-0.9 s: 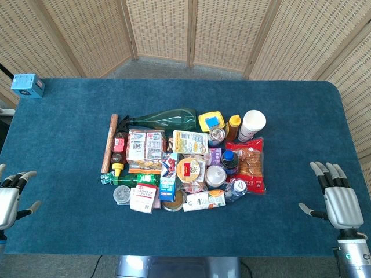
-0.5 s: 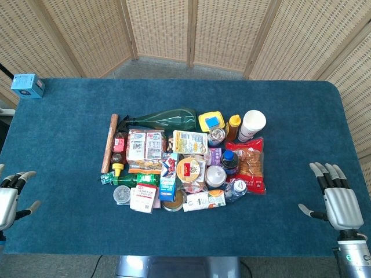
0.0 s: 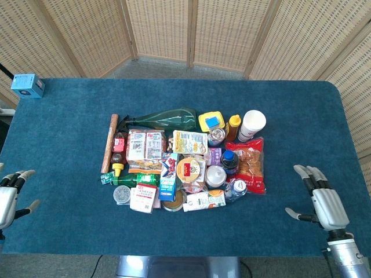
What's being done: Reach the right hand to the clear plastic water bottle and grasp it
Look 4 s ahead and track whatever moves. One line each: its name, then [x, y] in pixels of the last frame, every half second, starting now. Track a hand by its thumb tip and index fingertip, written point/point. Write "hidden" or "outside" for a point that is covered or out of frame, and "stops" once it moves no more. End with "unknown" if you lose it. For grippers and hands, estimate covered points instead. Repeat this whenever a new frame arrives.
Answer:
clear plastic water bottle: [235, 190] [235, 190] [235, 190] [235, 190] [235, 191] [233, 191] [245, 191] [264, 184] [268, 173]
left robot hand: [39, 200]/[35, 171] [35, 202]/[31, 172] [30, 204]/[24, 174] [27, 205]/[21, 175] [26, 205]/[19, 175] [24, 207]/[16, 177] [23, 207]/[15, 177] [26, 206]/[18, 175] [27, 204]/[20, 174]
right robot hand: [286, 209]/[294, 167] [258, 214]/[259, 170] [246, 213]/[245, 170] [239, 213]/[236, 171] [236, 214]/[233, 171] [229, 213]/[223, 172] [232, 204]/[233, 181] [248, 189]/[255, 177] [249, 178]/[257, 167]

